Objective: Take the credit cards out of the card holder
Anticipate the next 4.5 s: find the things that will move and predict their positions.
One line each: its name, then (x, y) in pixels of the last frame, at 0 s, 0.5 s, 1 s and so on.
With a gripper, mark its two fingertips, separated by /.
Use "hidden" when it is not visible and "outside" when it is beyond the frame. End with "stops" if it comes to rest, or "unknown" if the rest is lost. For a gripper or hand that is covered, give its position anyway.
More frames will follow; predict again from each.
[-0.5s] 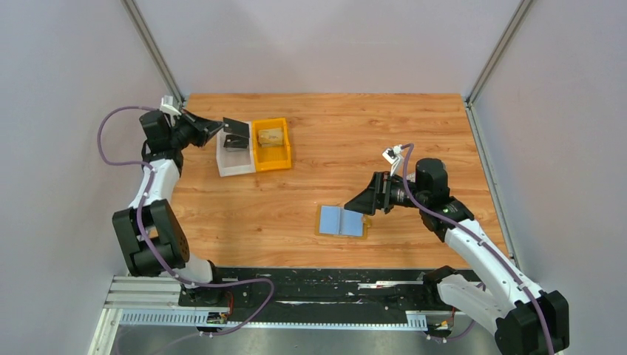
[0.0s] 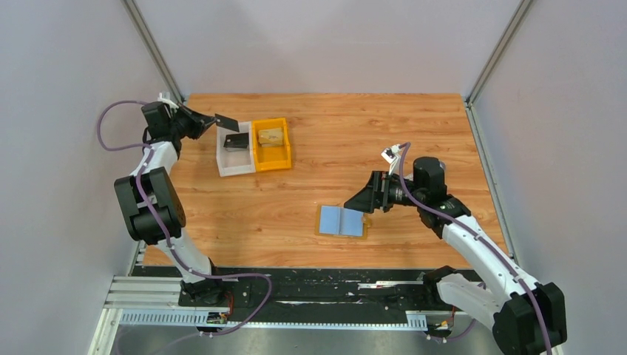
black credit card: (227, 123) (230, 127) (233, 132) (234, 134) (236, 134) stops
robot's left gripper: (214, 119)/(214, 119) (219, 129)/(219, 129) (219, 131)/(219, 131) (222, 132)/(222, 132) (222, 132)/(223, 131) (220, 129)/(222, 127) (221, 127)/(224, 123) (237, 133)/(254, 123) (255, 156)/(273, 156) (253, 167)/(271, 170)
robot's right gripper: (345, 204)/(356, 201) (344, 203)/(357, 202) (344, 202)/(357, 201) (345, 200)/(358, 201) (346, 199)/(359, 200) (347, 199)/(360, 199) (349, 190)/(365, 193) (365, 167)/(389, 174) (377, 163)/(401, 169) (380, 168)/(404, 171)

